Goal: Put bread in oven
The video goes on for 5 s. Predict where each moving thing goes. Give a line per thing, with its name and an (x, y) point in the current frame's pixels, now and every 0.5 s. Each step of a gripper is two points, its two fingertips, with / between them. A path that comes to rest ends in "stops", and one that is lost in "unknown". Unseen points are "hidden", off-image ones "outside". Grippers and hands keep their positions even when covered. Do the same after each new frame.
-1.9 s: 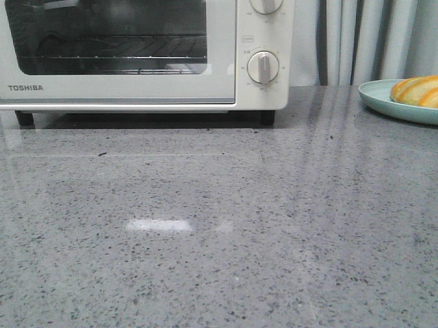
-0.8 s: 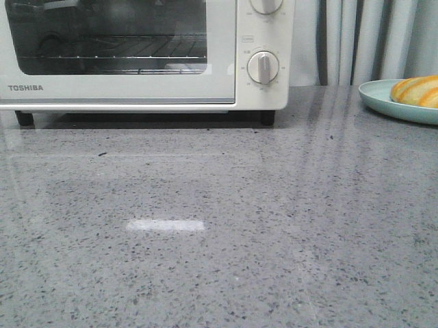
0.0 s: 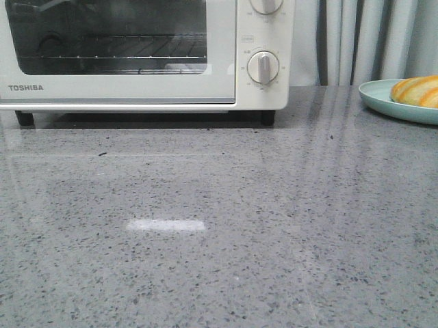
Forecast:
oven door with glass window: (117, 49) (117, 49) (117, 49) (117, 49) (117, 49) (117, 49) (116, 51) (114, 135) stops
wire oven rack: (123, 48) (123, 48) (123, 48) (123, 48) (123, 48) (123, 48) (123, 42) (120, 64) stops

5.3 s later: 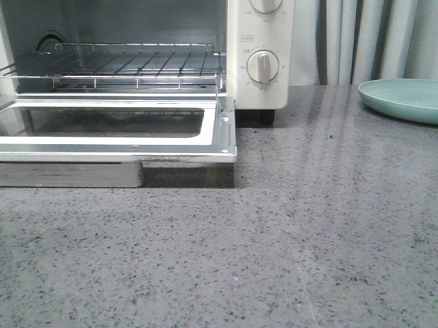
croissant bread: hidden hidden (81, 22) (103, 43) stops
right gripper: outside outside (112, 42)/(103, 29) (112, 58)/(135, 49) outside outside outside outside outside outside outside

